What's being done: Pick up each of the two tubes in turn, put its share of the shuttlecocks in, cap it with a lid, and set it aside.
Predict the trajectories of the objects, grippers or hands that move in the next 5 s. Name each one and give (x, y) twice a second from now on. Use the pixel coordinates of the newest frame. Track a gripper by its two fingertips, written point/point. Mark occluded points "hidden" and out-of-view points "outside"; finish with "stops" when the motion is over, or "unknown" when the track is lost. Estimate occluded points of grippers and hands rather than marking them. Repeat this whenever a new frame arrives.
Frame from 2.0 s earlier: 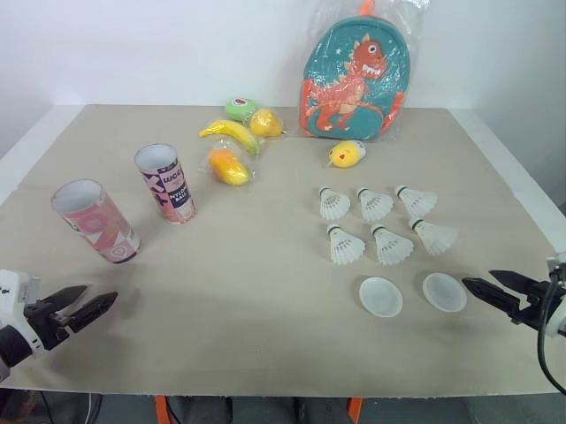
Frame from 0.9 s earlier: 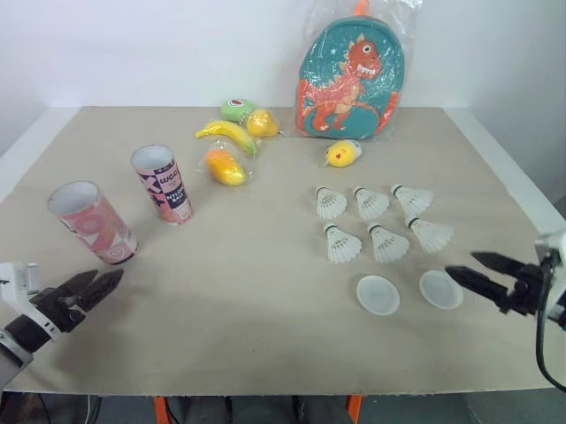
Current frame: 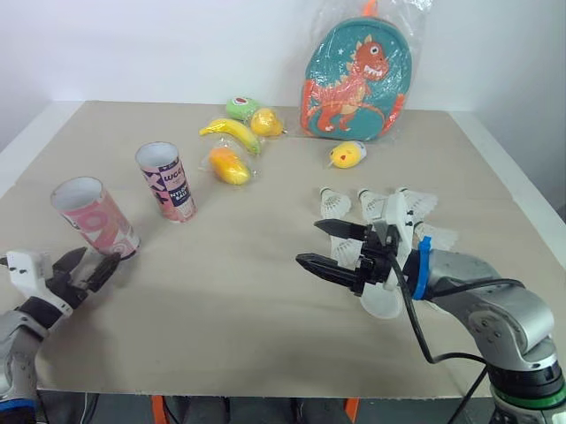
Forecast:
pink patterned tube: (96, 220) (96, 210) (102, 206) (102, 202) (100, 171) (154, 214) (174, 265) (166, 283) (167, 286) (167, 286) (171, 282)
white shuttlecock: (345, 246) (344, 246) (345, 246) (347, 246) (347, 246) (348, 246) (348, 246) (345, 246) (347, 238) (316, 240) (266, 241)
white shuttlecock: hidden (390, 246) (391, 246) (393, 247) (393, 247) (395, 248) (396, 248) (395, 247) (406, 245) stops
left gripper: (87, 247)/(119, 254) (104, 225)/(142, 234) (109, 222)/(145, 230) (115, 219)/(148, 228) (134, 198)/(156, 208) (170, 240)/(186, 261) (171, 280)/(176, 309) (155, 290)/(155, 320) (154, 291)/(152, 322) (155, 291)/(154, 322) (160, 288)/(159, 319)
right gripper: (314, 223)/(295, 258) (312, 228)/(294, 262) (318, 226)/(298, 259) (322, 228)/(302, 261) (325, 231)/(305, 264) (335, 245)/(312, 273) (336, 252)/(308, 272) (343, 251)/(313, 265) (346, 245)/(327, 250) (315, 249)/(307, 254) (270, 256)/(267, 260)

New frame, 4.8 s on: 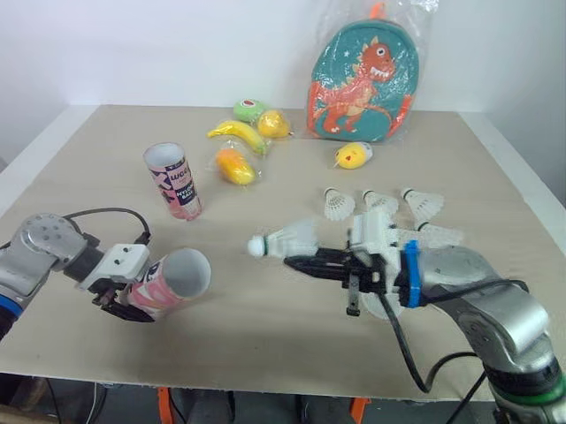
pink patterned tube: (168, 284) (175, 277) (180, 274) (194, 275) (202, 276) (204, 276) (206, 276) (206, 276) (208, 275) stops
white shuttlecock: (286, 242) (237, 240) (221, 244) (209, 264) (203, 276) (205, 276) (207, 276) (207, 277) hidden hidden hidden
white shuttlecock: (338, 204) (348, 205) hidden hidden (351, 204) (351, 203) (350, 202) (321, 189) (264, 238) (225, 262) (219, 266)
white shuttlecock: (409, 243) hidden hidden hidden (422, 247) hidden hidden hidden (423, 248) stops
white plastic lid: (383, 299) (392, 302) (394, 302) stops
left gripper: (157, 290)/(155, 321) (164, 285)/(164, 316) (169, 283)/(169, 314) (180, 285)/(179, 316) (187, 286)/(187, 317) (190, 286)/(189, 317) (192, 285)/(192, 316) (193, 286)/(193, 317) (195, 285)/(195, 316) stops
right gripper: (287, 257)/(283, 261) (244, 254)/(243, 258) (231, 255)/(230, 260) (277, 207)/(271, 234) (310, 182)/(301, 216) (324, 193)/(316, 212) (339, 204)/(330, 208) (321, 200)/(317, 203) (275, 250)/(273, 255) (253, 227)/(258, 257) (367, 232)/(355, 257)

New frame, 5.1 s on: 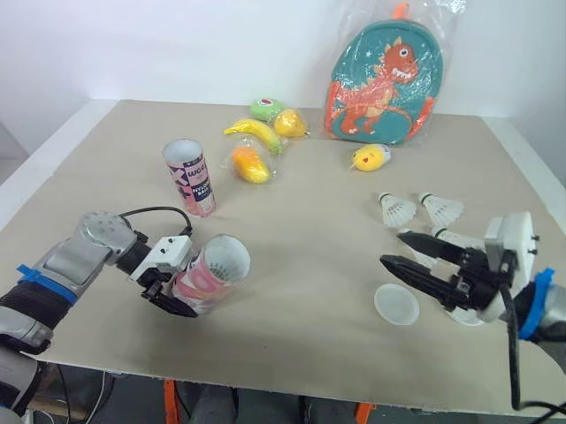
pink patterned tube: (211, 275) (216, 274) (218, 273) (217, 274) (217, 274) (219, 272) (221, 271) (223, 270) (226, 269) (232, 265) (235, 262)
white shuttlecock: (423, 248) (427, 248) (429, 248) (429, 247) (413, 239) (326, 211) (264, 237) (239, 254) (239, 254) hidden hidden
left gripper: (197, 285)/(198, 316) (202, 284)/(203, 315) (204, 284)/(205, 314) (203, 284)/(203, 315) (203, 284)/(204, 315) (206, 283)/(206, 314) (208, 281)/(209, 312) (209, 281)/(210, 312) (213, 279)/(213, 309) (218, 276)/(219, 306) (223, 274)/(224, 304)
right gripper: (396, 235)/(379, 258) (423, 248)/(405, 263) (446, 254)/(425, 264) (437, 254)/(415, 261) (415, 246)/(410, 248) (331, 225)/(328, 228) (274, 249)/(273, 253) (242, 234)/(251, 271) (243, 227)/(247, 246) (241, 244)/(242, 248) (235, 253)/(237, 257)

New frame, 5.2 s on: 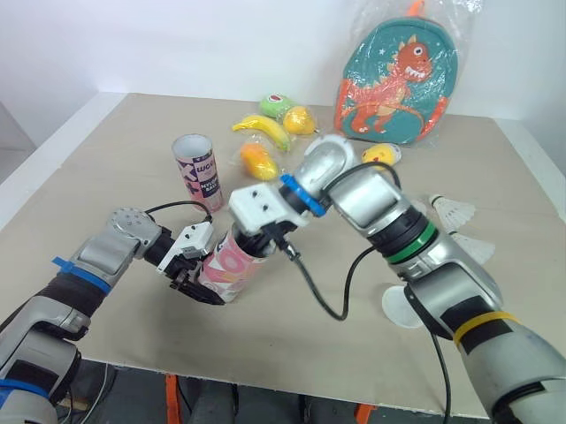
pink patterned tube: (236, 261) (252, 262) (266, 264) (280, 266) (291, 268) stops
white shuttlecock: hidden (260, 248) (272, 250) (284, 253) (293, 254) (293, 257) (293, 260) hidden hidden hidden hidden
white plastic lid: (405, 307) (408, 309) (406, 306) (405, 303) (404, 302) (379, 274) (325, 238) (299, 252) (299, 251) (300, 250) (295, 245)
left gripper: (224, 274)/(225, 304) (242, 276)/(246, 307) (258, 278)/(264, 308) (275, 279)/(282, 309) (287, 281)/(296, 311) (285, 284)/(294, 314) (285, 282)/(293, 313) stops
right gripper: (233, 251)/(236, 255) (294, 234)/(295, 239) (333, 248)/(333, 259) (372, 262)/(371, 278) (402, 276)/(400, 293) (371, 250)/(370, 256) (312, 212)/(313, 218) (282, 229)/(284, 235) (281, 228)/(283, 234) (280, 226)/(282, 232) (276, 222)/(278, 228)

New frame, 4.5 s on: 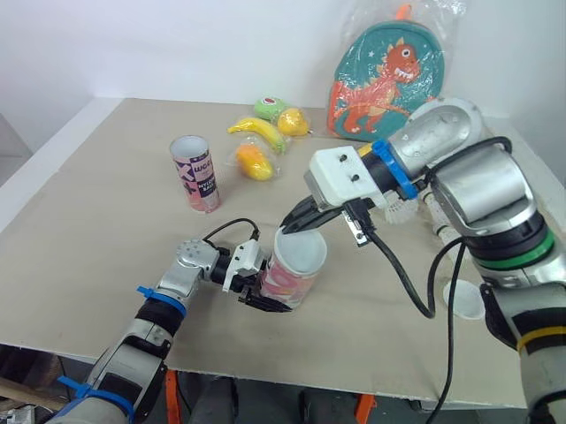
white plastic lid: (300, 250) (295, 245) (290, 240) (291, 241) (293, 248) stops
right gripper: (280, 226)/(282, 232) (276, 222)/(278, 228) (271, 218)/(274, 224) (271, 219)/(274, 225) (274, 227)/(276, 233) (273, 229)/(275, 234) (271, 229)/(273, 235) (269, 229)/(272, 235) (270, 230)/(274, 236) stops

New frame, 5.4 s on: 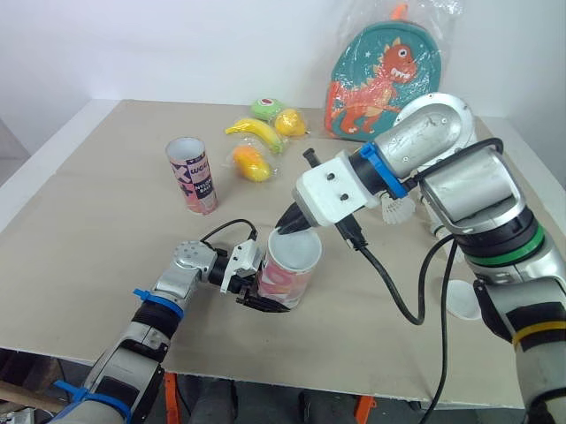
pink patterned tube: (288, 270) (292, 272) (287, 269) (287, 268) (285, 267) (280, 265) stops
white plastic lid: (294, 248) (301, 254) (292, 246) (292, 246) (289, 246) (283, 245) stops
left gripper: (282, 280)/(290, 310) (283, 281)/(291, 311) (282, 279)/(290, 309) (282, 278)/(291, 309) (281, 277)/(290, 308) (280, 276)/(289, 307) (279, 274)/(287, 307) (257, 260)/(256, 299) (210, 267)/(211, 302) (218, 253)/(221, 295) (226, 246)/(229, 291)
right gripper: (275, 228)/(279, 233) (281, 235)/(285, 240) (257, 198)/(274, 241) (279, 234)/(286, 251) (293, 234)/(298, 250) (301, 208)/(309, 244) (309, 183)/(320, 237) (348, 185)/(344, 237) (327, 239)/(317, 278) (305, 247)/(298, 288) (288, 252)/(282, 295)

